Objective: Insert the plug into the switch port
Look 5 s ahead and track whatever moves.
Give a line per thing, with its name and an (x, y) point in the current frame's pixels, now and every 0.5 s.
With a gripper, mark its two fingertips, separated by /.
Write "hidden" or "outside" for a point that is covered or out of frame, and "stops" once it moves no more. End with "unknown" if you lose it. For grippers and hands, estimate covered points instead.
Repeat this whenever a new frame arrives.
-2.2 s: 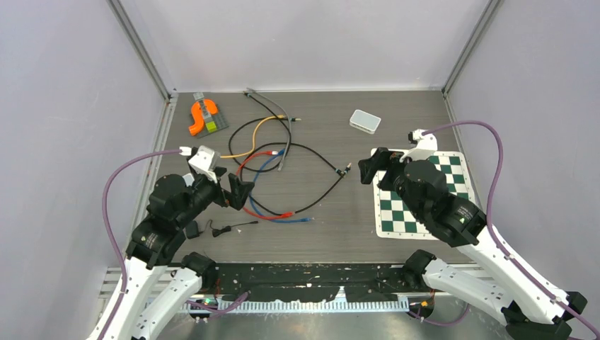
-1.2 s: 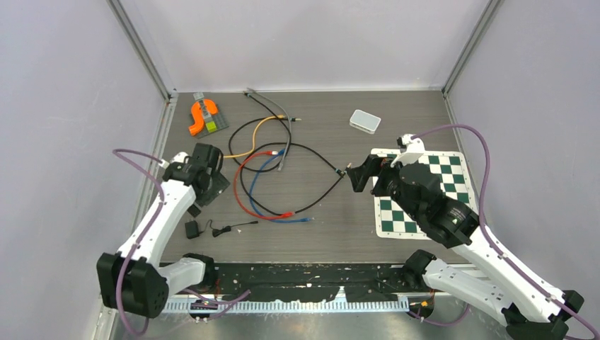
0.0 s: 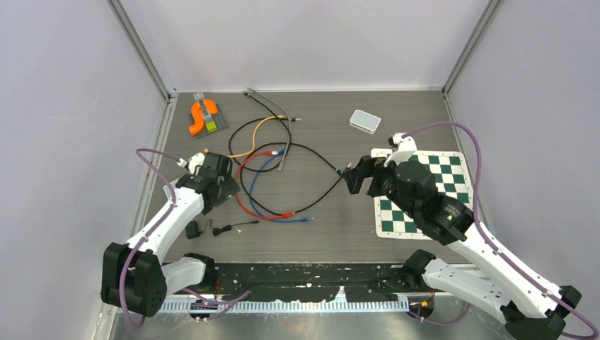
red network cable: (255, 191) (255, 191) (255, 191) (256, 191) (260, 193) (262, 193) (262, 193) (263, 194) (266, 195) (267, 194) (264, 182)
robot's left gripper: (211, 206)/(232, 191) (228, 173)/(249, 169) (238, 165)/(253, 164) (234, 170)/(248, 169) (240, 177)/(245, 176) (243, 179)/(244, 179) (241, 174)/(248, 174) (242, 180)/(249, 179) (247, 182)/(252, 182) (248, 183)/(254, 183) (246, 174)/(247, 174)
robot's right gripper: (344, 173)/(370, 171) (348, 176)/(372, 172) (353, 176)/(377, 171) (356, 176)/(380, 170) (357, 176)/(381, 170) (360, 176)/(382, 171) (365, 178)/(386, 173) stops

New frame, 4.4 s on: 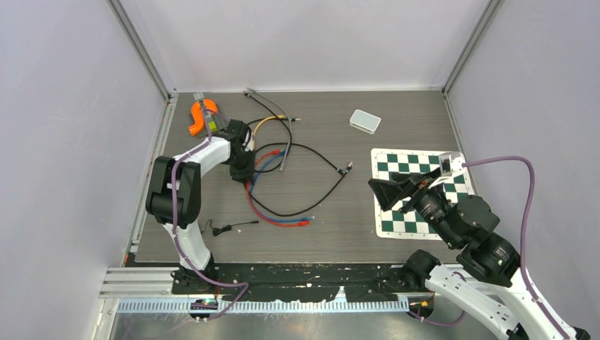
red network cable: (267, 195) (264, 184) (266, 177) (274, 177) (281, 177) (285, 179) (299, 183) (327, 189) (331, 199) (331, 199) (329, 194)
robot's left gripper: (248, 183)/(254, 183) (248, 177)/(249, 177) (242, 168)/(243, 168) (253, 178)/(254, 177) (263, 177)/(264, 177) (264, 178)/(265, 177) (263, 184)/(269, 179) (262, 164)/(273, 167) (276, 166)/(284, 170) (282, 165)/(286, 168) (285, 166)/(286, 166)
robot's right gripper: (369, 179)/(390, 173) (368, 179)/(388, 175) (361, 166)/(381, 163) (303, 134)/(322, 135) (260, 138)/(277, 135) (251, 137)/(262, 135) (258, 145)/(258, 145) (282, 166)/(282, 166) (285, 188)/(285, 188) (288, 192)/(288, 191) (290, 193)/(290, 192)

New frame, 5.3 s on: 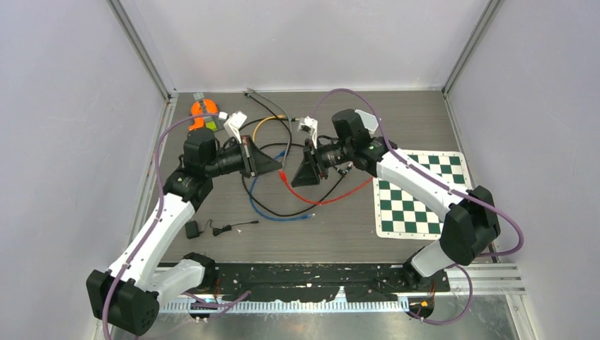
red network cable: (328, 192) (318, 190) (308, 177) (303, 175) (302, 173) (313, 171) (319, 170) (323, 168) (328, 166) (333, 165) (338, 166)
robot's left gripper: (281, 164)/(281, 164) (269, 172)/(269, 171) (262, 169)/(262, 168) (261, 169)/(261, 169) (249, 176)/(257, 162) (169, 189)/(175, 170) (155, 187)/(155, 187) (164, 192)/(165, 191) (175, 194)/(175, 193) (175, 195)/(176, 195) (165, 191)/(165, 190)
robot's right gripper: (293, 183)/(294, 178) (293, 168)/(302, 154) (278, 174)/(285, 162) (268, 180)/(273, 173) (271, 175)/(272, 174) (286, 162)/(287, 161) (296, 164)/(297, 162) (300, 161)/(301, 159) (305, 158)/(306, 156) (309, 158)/(310, 156) (317, 157)/(318, 155)

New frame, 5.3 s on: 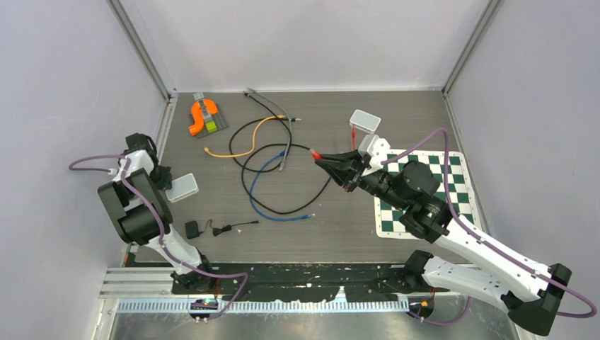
red network cable: (341, 166) (343, 168) (348, 169) (346, 170) (347, 171) (349, 170) (352, 170) (353, 169) (353, 169) stops
white network switch: (182, 188) (183, 187) (185, 185) (186, 183) (186, 182) (186, 182) (186, 182) (187, 179) stops
robot's left gripper: (170, 188)/(170, 188) (164, 200)/(164, 200) (170, 202)/(170, 201) (175, 195)/(175, 195) (162, 185)/(170, 168) (166, 189)/(173, 173) (172, 192)/(175, 175) (178, 192)/(179, 176) (188, 189)/(192, 173) (162, 159)/(172, 143) (172, 170)/(180, 156)
robot's right gripper: (318, 157)/(319, 155) (322, 157)/(323, 156) (325, 160)/(326, 158) (324, 159)/(325, 157) (324, 159)/(325, 158) (327, 159)/(328, 157) (329, 159)/(330, 158) (331, 158)/(332, 156) (329, 158)/(330, 156) (328, 158)/(330, 156) (324, 157)/(325, 155)

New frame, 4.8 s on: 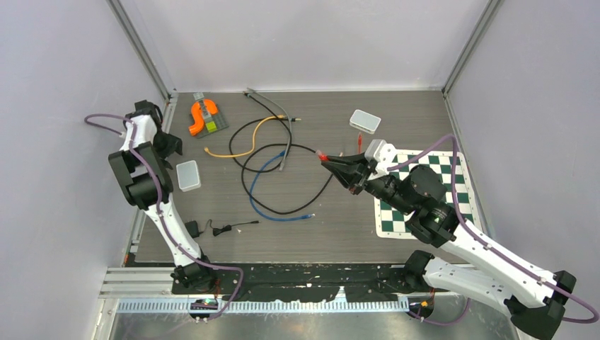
red network cable: (348, 169) (351, 166) (355, 167) (350, 167) (338, 166) (319, 164) (303, 164) (292, 166) (285, 168) stops
white network switch: (188, 176) (191, 179) (201, 184) (213, 184) (220, 184) (220, 184) (221, 184) (223, 183) stops
robot's left gripper: (171, 168)/(179, 155) (178, 181)/(184, 167) (190, 185)/(195, 171) (207, 180)/(214, 167) (203, 177)/(215, 164) (204, 185)/(216, 174) (210, 188)/(220, 179) (212, 186)/(221, 178) (215, 184)/(224, 177) stops
robot's right gripper: (324, 159)/(325, 157) (328, 155)/(329, 154) (332, 156)/(333, 154) (334, 156)/(335, 154) (319, 153)/(320, 152) (290, 160)/(290, 158) (266, 181)/(267, 179) (249, 184)/(249, 182) (244, 193)/(244, 192) stops

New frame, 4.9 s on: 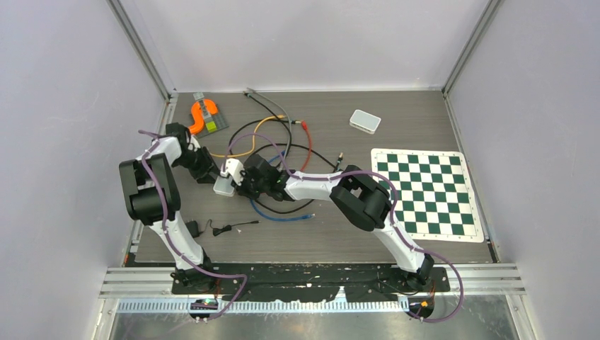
white network switch: (226, 181) (228, 180) (230, 180) (232, 180) (233, 181) (238, 167) (237, 168) (243, 169) (242, 168) (238, 168) (232, 184)
robot's left gripper: (218, 182)/(224, 176) (219, 182)/(223, 177) (222, 182)/(225, 178) (224, 181)/(227, 178) (222, 180)/(224, 177) (218, 188)/(231, 174) (235, 179)/(243, 167) (247, 180)/(249, 175) (253, 182)/(259, 172) (218, 184)/(237, 167) (195, 193)/(216, 174)
robot's right gripper: (240, 192)/(241, 191) (241, 191)/(241, 190) (243, 192)/(243, 191) (243, 191)/(244, 190) (244, 192)/(245, 191) (249, 180)/(250, 178) (250, 182)/(251, 180) (254, 187)/(255, 185) (254, 182)/(254, 181) (251, 181)/(251, 180) (245, 195)/(245, 193)

